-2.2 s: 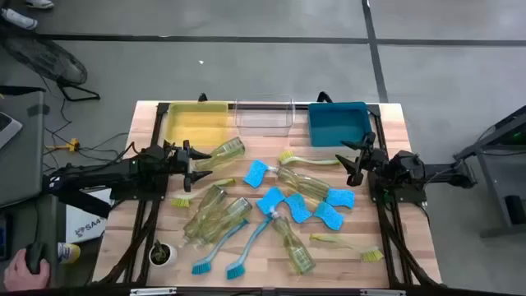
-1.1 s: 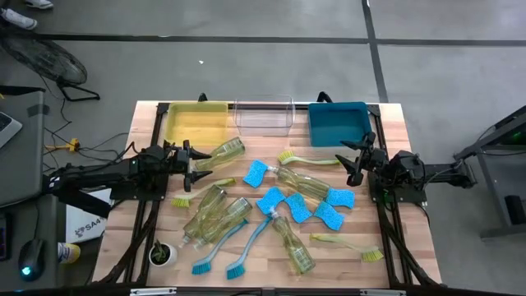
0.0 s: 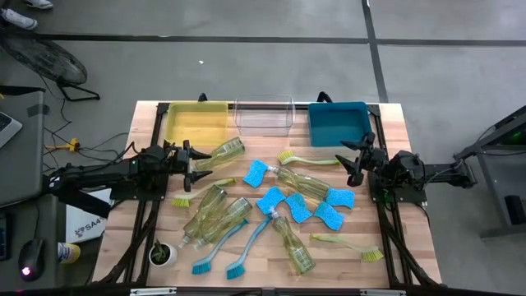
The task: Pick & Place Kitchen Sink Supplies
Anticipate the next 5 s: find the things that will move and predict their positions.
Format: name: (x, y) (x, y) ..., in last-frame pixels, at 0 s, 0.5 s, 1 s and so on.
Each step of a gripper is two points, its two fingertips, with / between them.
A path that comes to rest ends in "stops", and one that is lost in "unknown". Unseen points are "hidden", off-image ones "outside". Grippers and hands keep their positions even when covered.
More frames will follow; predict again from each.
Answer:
robot's right gripper: (335, 155)/(339, 143) (337, 174)/(334, 161) (334, 166)/(334, 153) (321, 148)/(326, 136) (301, 151)/(307, 139) (302, 157)/(307, 145) (296, 171)/(300, 159) (286, 173)/(291, 156) (280, 175)/(283, 158) stops

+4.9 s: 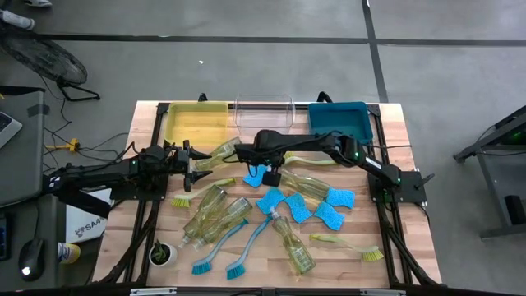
green soap pump bottle: (302, 183) (302, 183) (302, 183) (302, 183) (302, 183) (302, 184) (301, 184) (300, 185) (298, 185) (294, 184) (286, 172)
robot's right gripper: (280, 174)/(284, 157) (279, 184)/(283, 167) (280, 187)/(282, 169) (286, 185)/(291, 168) (280, 183)/(284, 166) (280, 186)/(284, 170) (280, 190)/(283, 174) (282, 190)/(284, 177) (280, 190)/(281, 177) (274, 191)/(274, 178) (267, 184)/(266, 170)

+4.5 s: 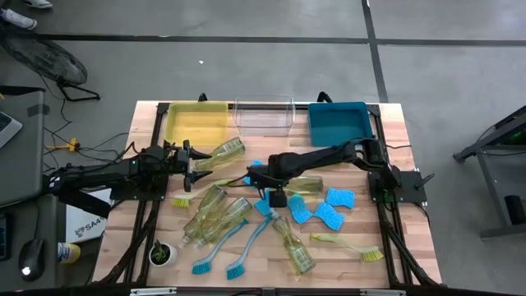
green soap pump bottle: (294, 184) (286, 172) (278, 160) (306, 136) (322, 127) (339, 118) (355, 109) (356, 108) (357, 105) stops
robot's right gripper: (274, 191)/(274, 178) (267, 184)/(266, 170) (260, 165)/(263, 150) (292, 126)/(305, 116) (332, 104)/(347, 100) (350, 93)/(364, 93) (355, 92)/(369, 94) (357, 89)/(371, 93) (360, 87)/(373, 92) (358, 86)/(373, 91) (355, 86)/(371, 90)

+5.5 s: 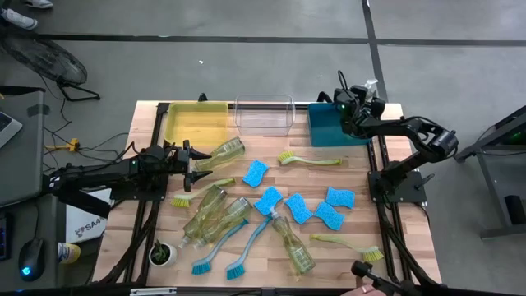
robot's right gripper: (356, 86)/(374, 91) (356, 85)/(375, 90) (355, 84)/(374, 87) (358, 86)/(377, 88) (351, 89)/(370, 90) (329, 100)/(349, 97) (318, 120)/(336, 113) (298, 136)/(316, 125) (283, 170)/(293, 151) (327, 187)/(334, 168) (334, 197)/(337, 179)

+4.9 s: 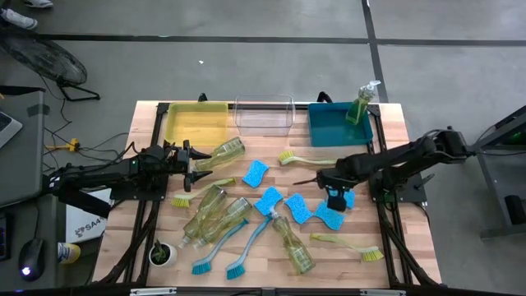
blue sponge: (340, 198) (340, 198) (339, 197) (337, 196) (327, 191) (304, 163) (284, 128) (283, 122) (282, 116) (281, 113) (275, 119)
robot's right gripper: (333, 199)/(336, 181) (331, 198)/(333, 181) (331, 198)/(333, 185) (331, 193)/(332, 190) (318, 185)/(318, 185) (296, 156)/(296, 156) (277, 123)/(277, 123) (268, 110)/(268, 110) (273, 108)/(273, 108) (272, 111)/(272, 110) (271, 114)/(273, 106)

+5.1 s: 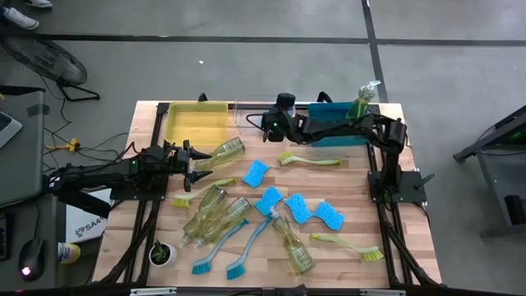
blue sponge: (329, 215) (329, 215) (329, 215) (329, 216) (330, 216) (330, 216) (329, 216) (324, 212) (312, 182) (298, 151) (285, 127)
robot's right gripper: (272, 114)/(274, 106) (284, 151)/(285, 142) (310, 185)/(311, 176) (327, 207)/(329, 199) (324, 212)/(327, 204) (325, 211)/(327, 205) (325, 207)/(325, 206) (319, 205)/(319, 205) (307, 177)/(307, 177) (296, 141)/(296, 141) (280, 122)/(280, 122)

